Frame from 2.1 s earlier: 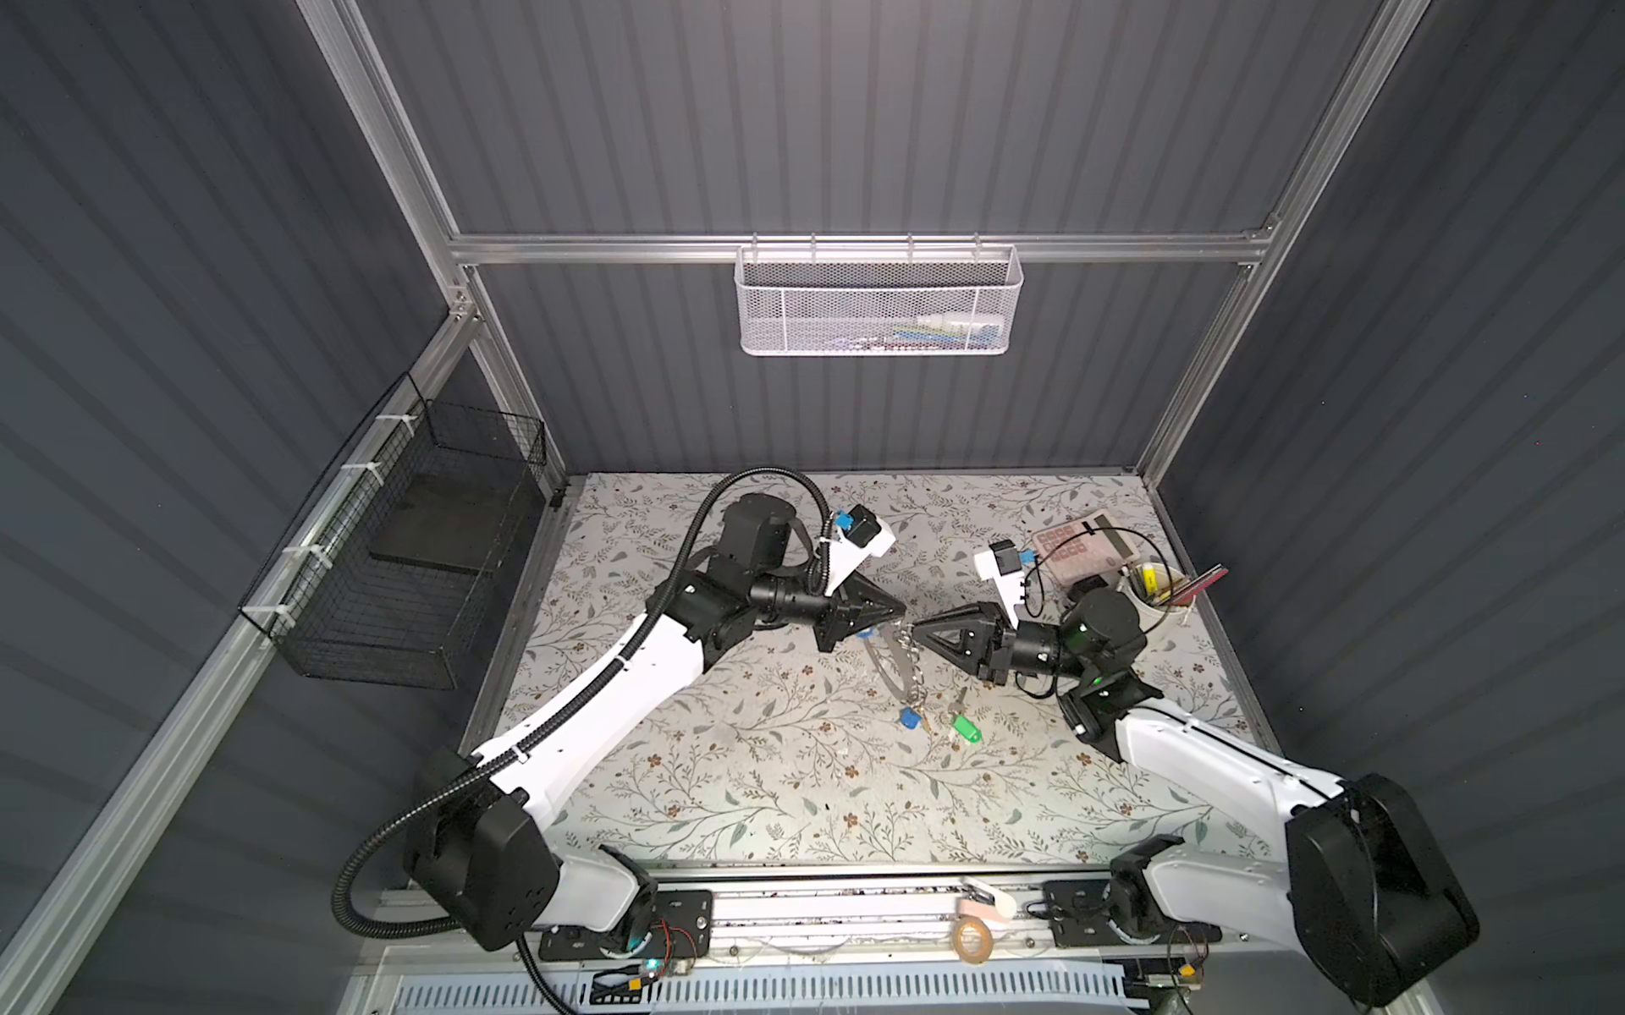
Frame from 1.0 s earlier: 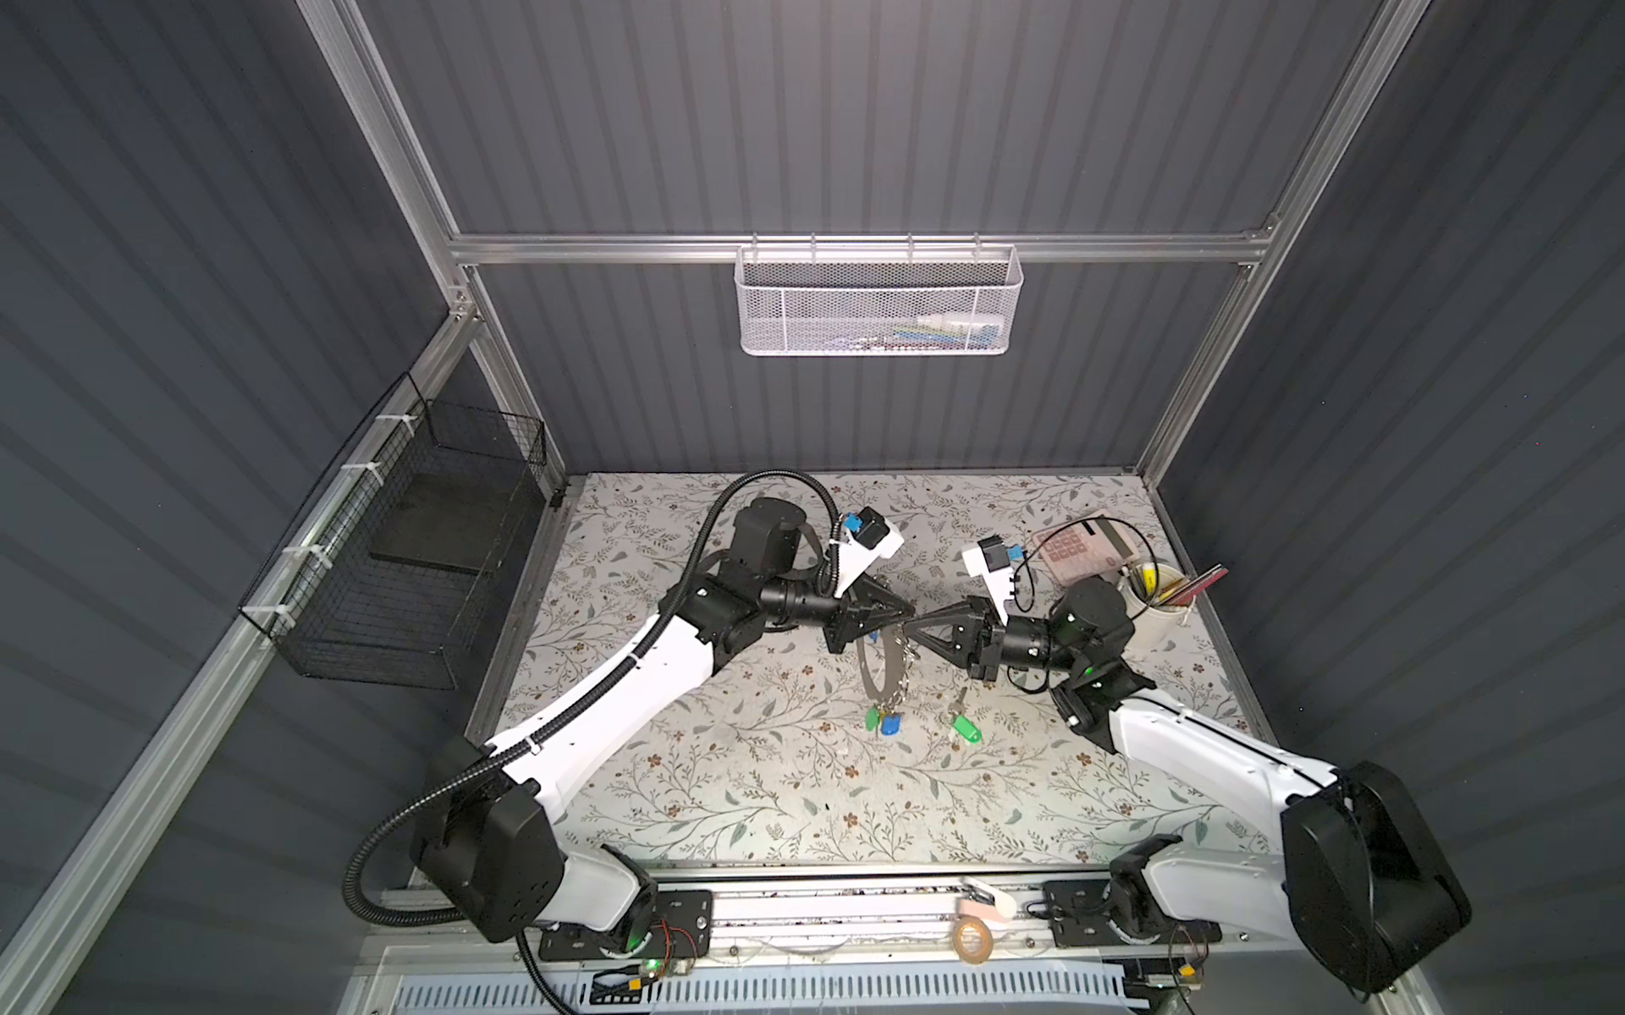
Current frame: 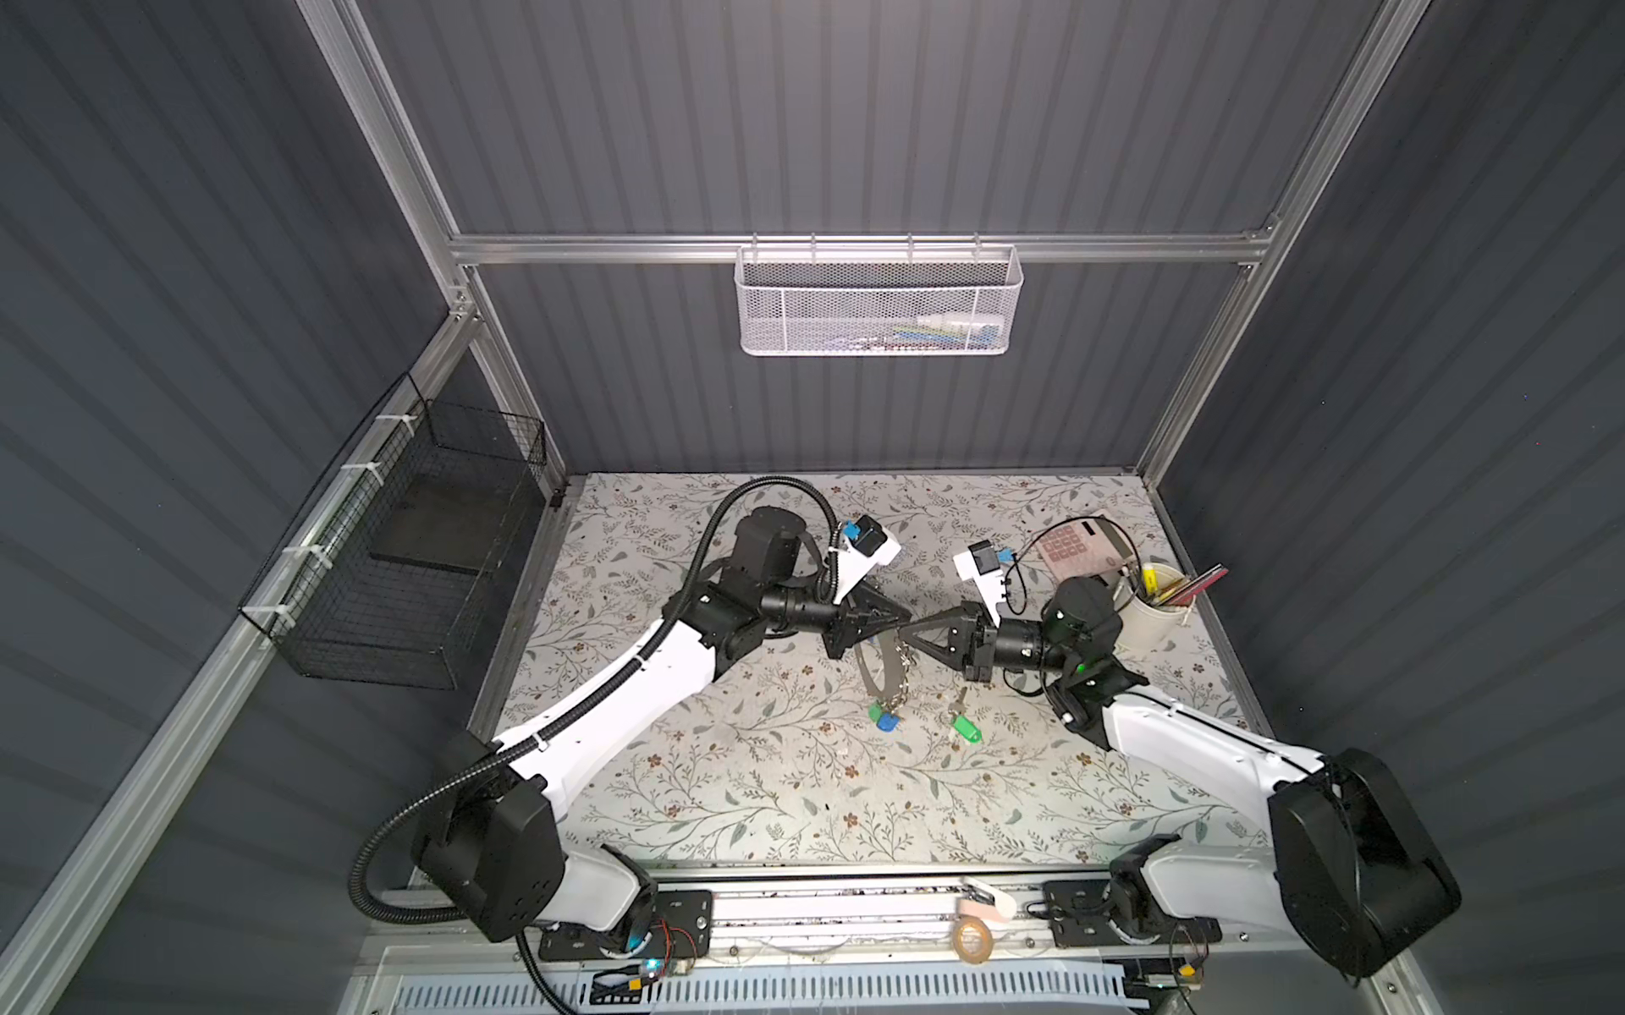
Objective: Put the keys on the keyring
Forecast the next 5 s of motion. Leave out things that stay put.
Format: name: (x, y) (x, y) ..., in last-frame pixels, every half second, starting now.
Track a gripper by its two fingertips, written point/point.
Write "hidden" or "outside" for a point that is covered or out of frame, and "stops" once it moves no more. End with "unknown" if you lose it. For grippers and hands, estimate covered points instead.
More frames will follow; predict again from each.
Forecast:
metal keyring with colored keys: (881, 675) (884, 680) (907, 702) (922, 716) (922, 716) (922, 716) (922, 716) (922, 716) (922, 714) (927, 708) (858, 672)
robot's left gripper: (912, 620)/(912, 620) (910, 625)/(910, 625) (917, 617)/(921, 625) (870, 598)/(887, 620) (889, 661)/(904, 677) (942, 719)/(948, 738) (958, 733)/(961, 752) (971, 741)/(974, 759) (966, 735)/(966, 737) (957, 714)/(957, 714) (888, 641)/(888, 641)
robot's right gripper: (899, 635)/(899, 635) (899, 638)/(899, 638) (901, 629)/(901, 629) (921, 616)/(923, 615) (965, 661)/(992, 663) (1012, 665)/(1054, 688) (1032, 666)/(1073, 693) (1031, 670)/(1070, 698) (1031, 671)/(1068, 699) (1029, 671)/(1067, 699) (1023, 660)/(1056, 683)

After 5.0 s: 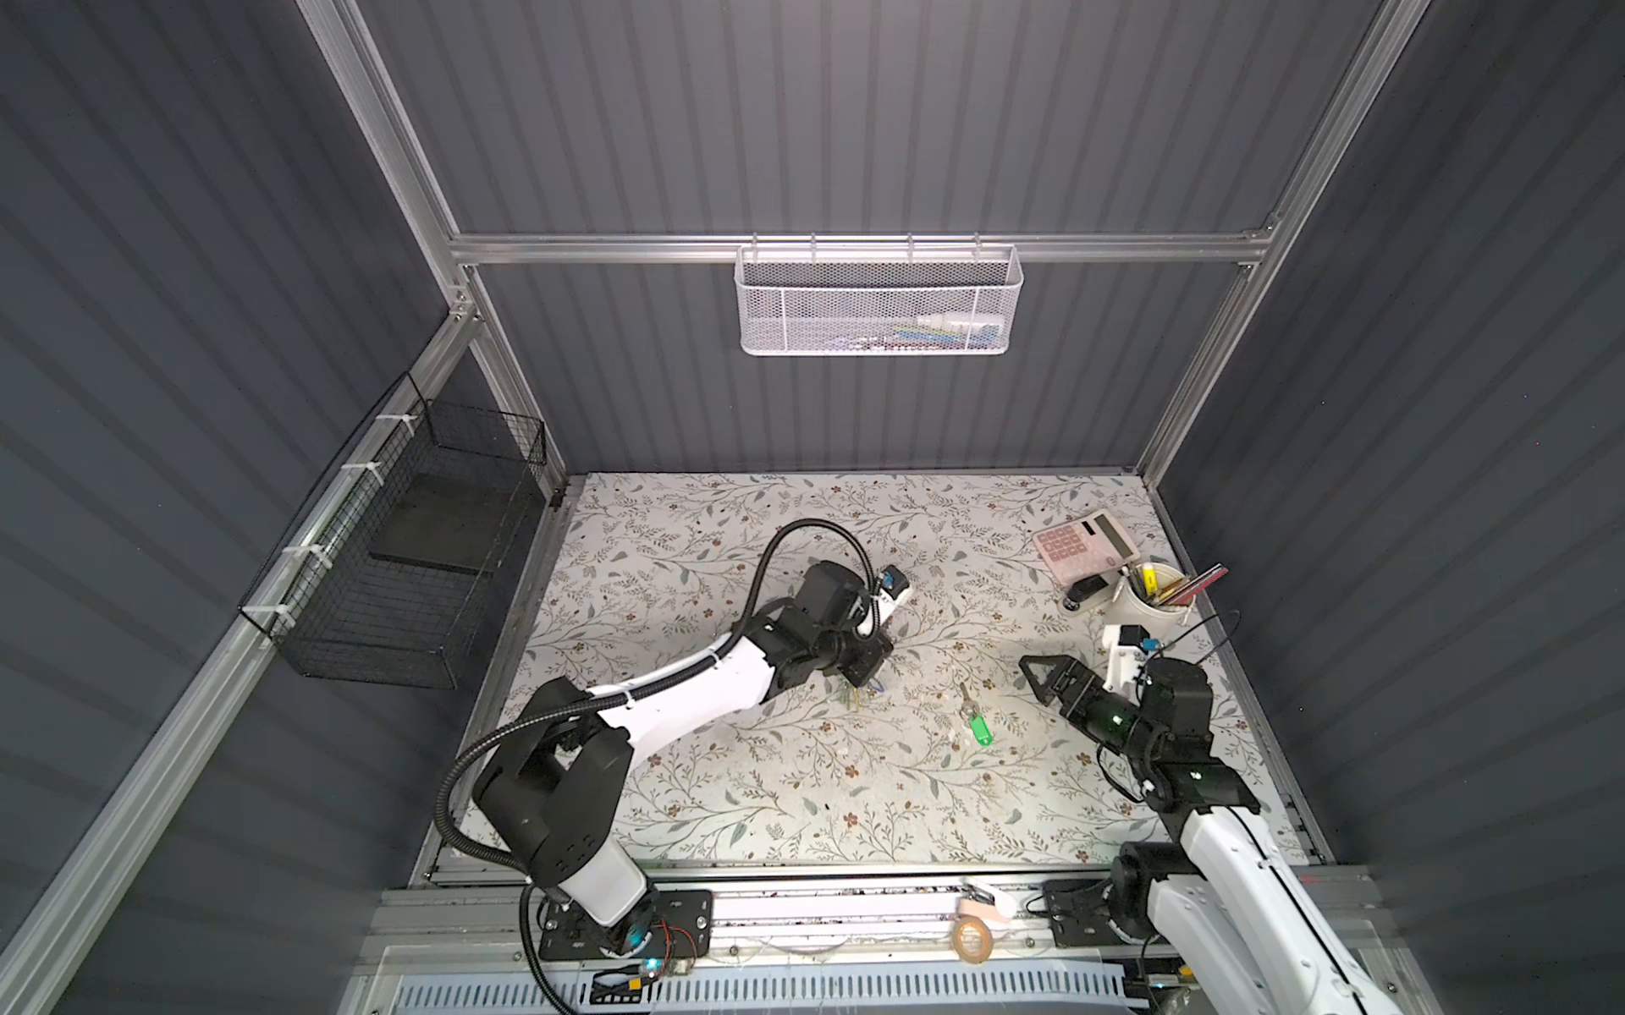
robot's left gripper: (888, 641)/(888, 641) (843, 606)/(843, 606) (843, 612)/(843, 612) (847, 609)/(847, 609) (838, 602)/(838, 602) (859, 613)/(859, 613) (869, 611)/(869, 611) (876, 616)/(876, 616) stops
robot's right gripper: (1023, 660)/(1056, 683) (944, 638)/(973, 638) (883, 617)/(900, 610) (870, 623)/(876, 616) (856, 639)/(863, 628) (883, 621)/(888, 608) (877, 639)/(879, 631) stops

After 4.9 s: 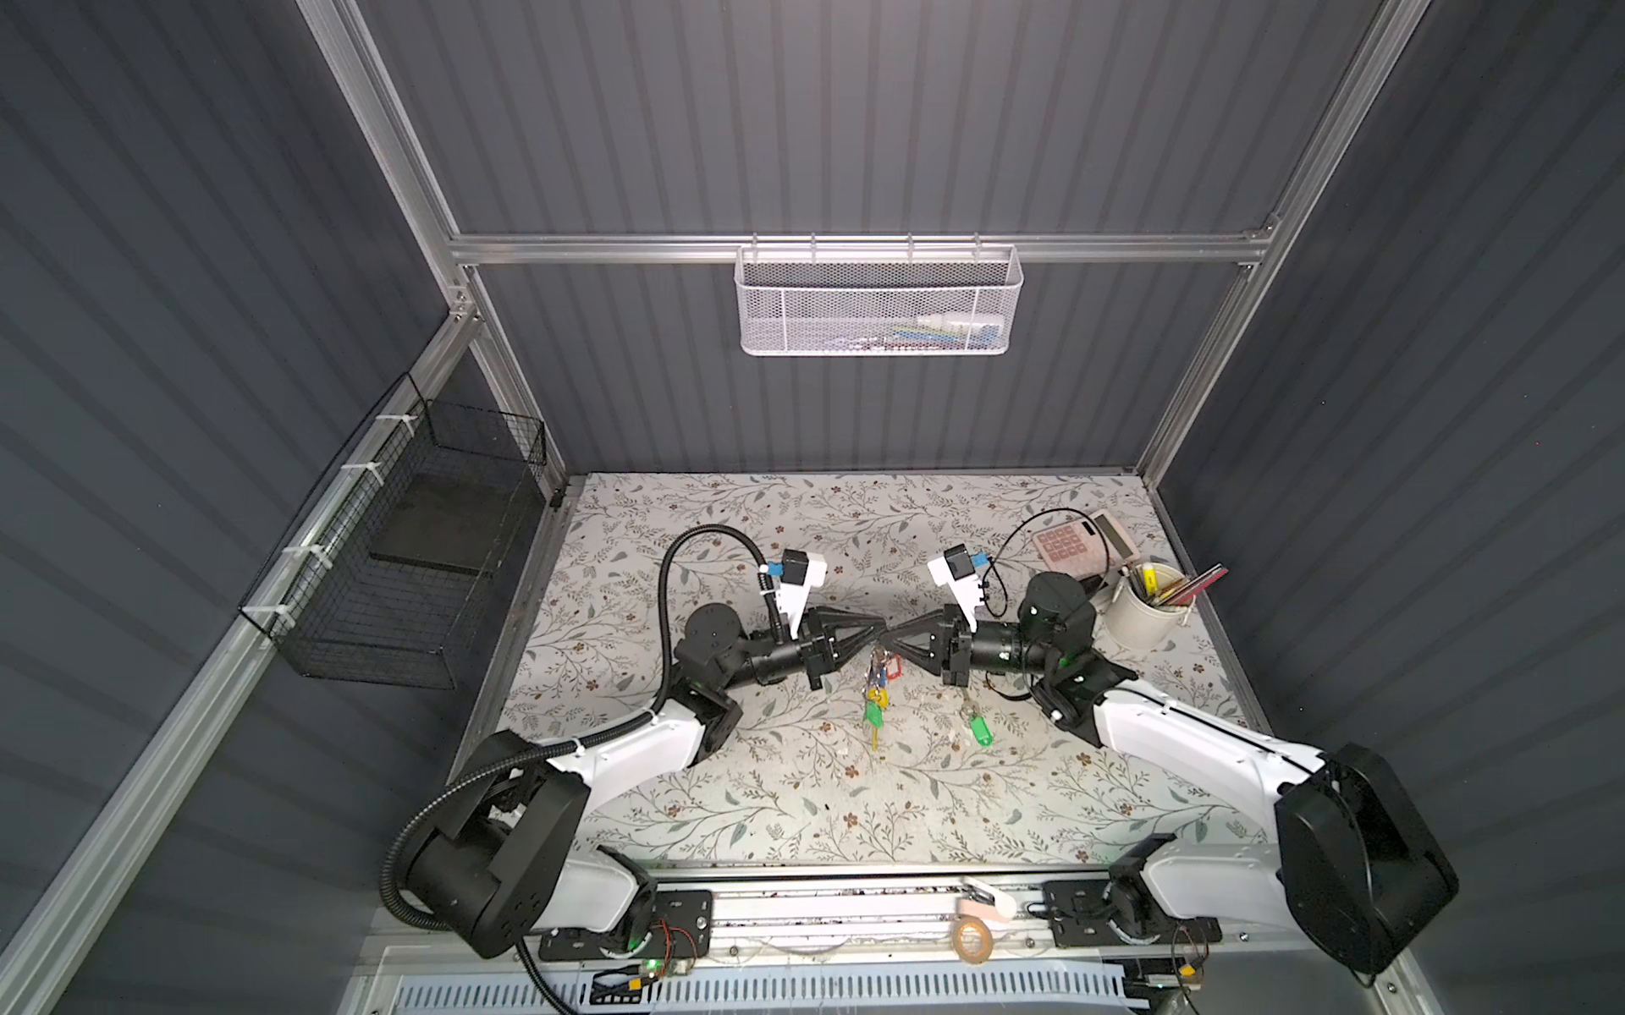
robot's left gripper: (885, 624)/(885, 624) (884, 623)/(884, 624) (856, 580)/(866, 591) (848, 608)/(854, 616) (871, 636)/(875, 643) (854, 636)/(862, 648) (865, 644)/(871, 654) (869, 641)/(871, 645) (858, 624)/(864, 632) stops

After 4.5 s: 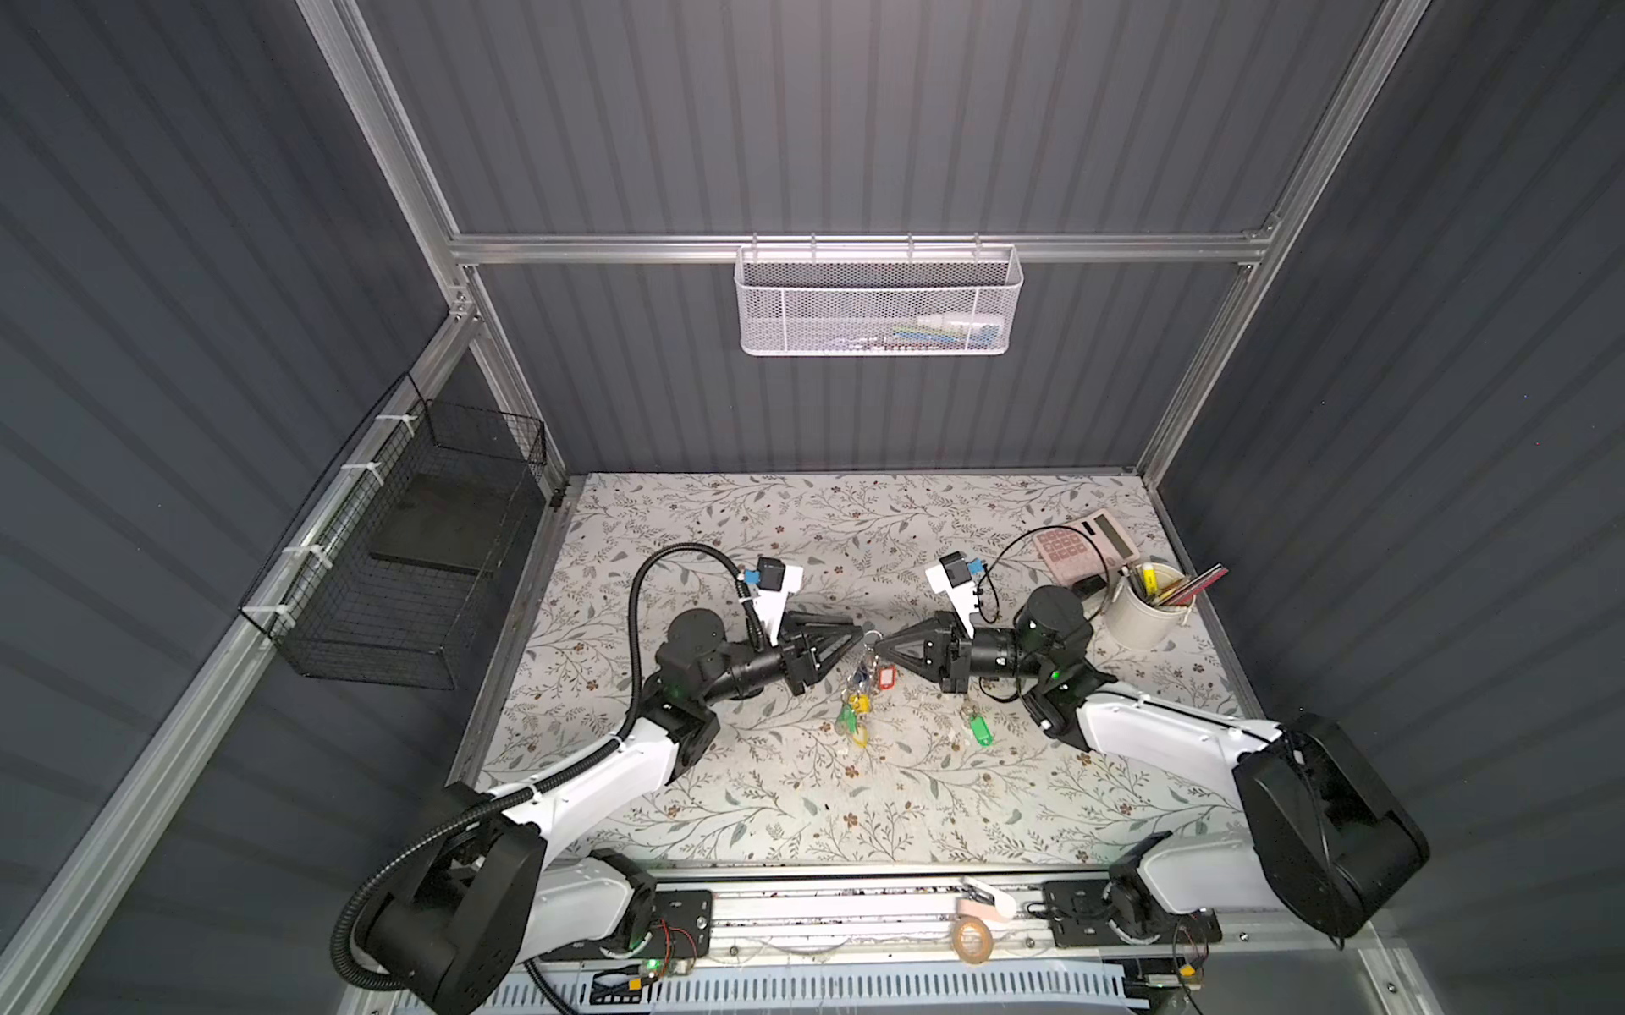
robot's left gripper: (854, 624)/(862, 632) (859, 632)/(866, 643) (853, 633)/(862, 647) (857, 637)/(862, 645) (865, 642)/(868, 647) (869, 642)/(869, 642) (867, 634)/(867, 634) (853, 645)/(853, 645) (845, 665)/(845, 665) stops
robot's right gripper: (875, 649)/(875, 649) (876, 652)/(875, 652) (875, 651)/(875, 651) (874, 652)/(874, 652) (873, 653)/(873, 653) (874, 649)/(874, 649) (907, 631)/(908, 612) (887, 665)/(908, 611) (865, 653)/(871, 625) (855, 665)/(857, 648) (849, 663)/(849, 655)

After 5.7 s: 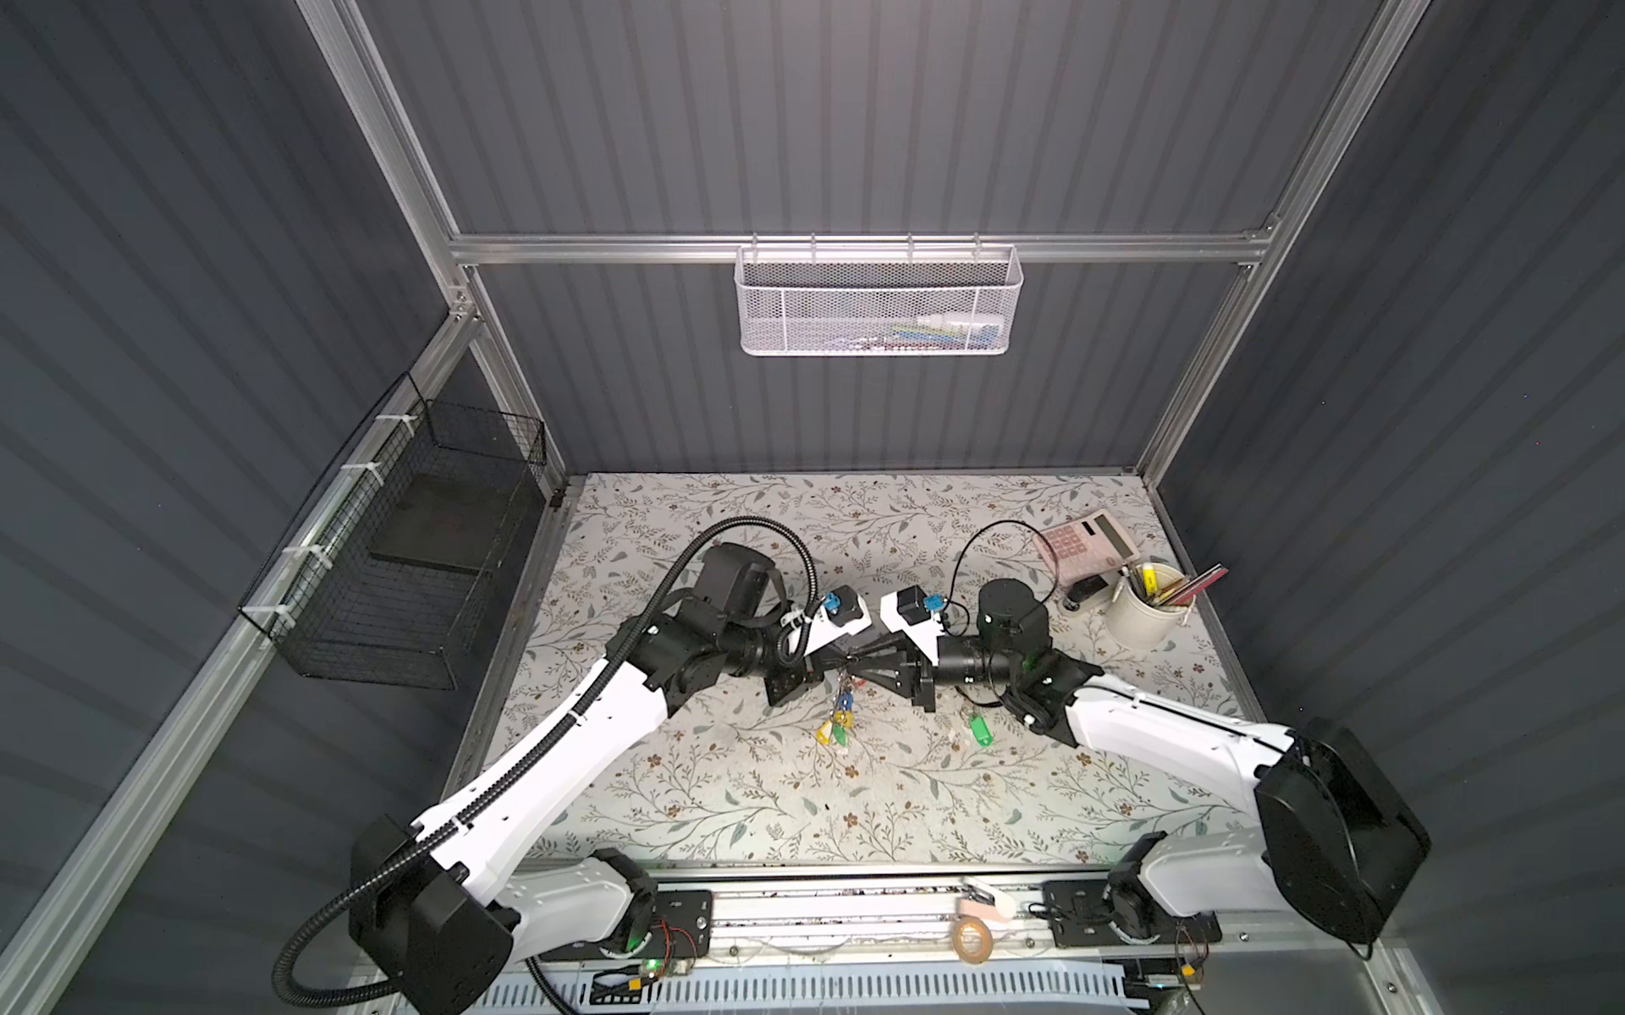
robot's left gripper: (847, 662)/(847, 662) (844, 663)/(844, 664) (850, 639)/(853, 646) (800, 625)/(815, 639) (813, 625)/(827, 638) (831, 639)/(843, 658) (833, 636)/(844, 653) (841, 638)/(852, 657) (846, 640)/(855, 656) (846, 635)/(856, 652) (852, 636)/(855, 641)

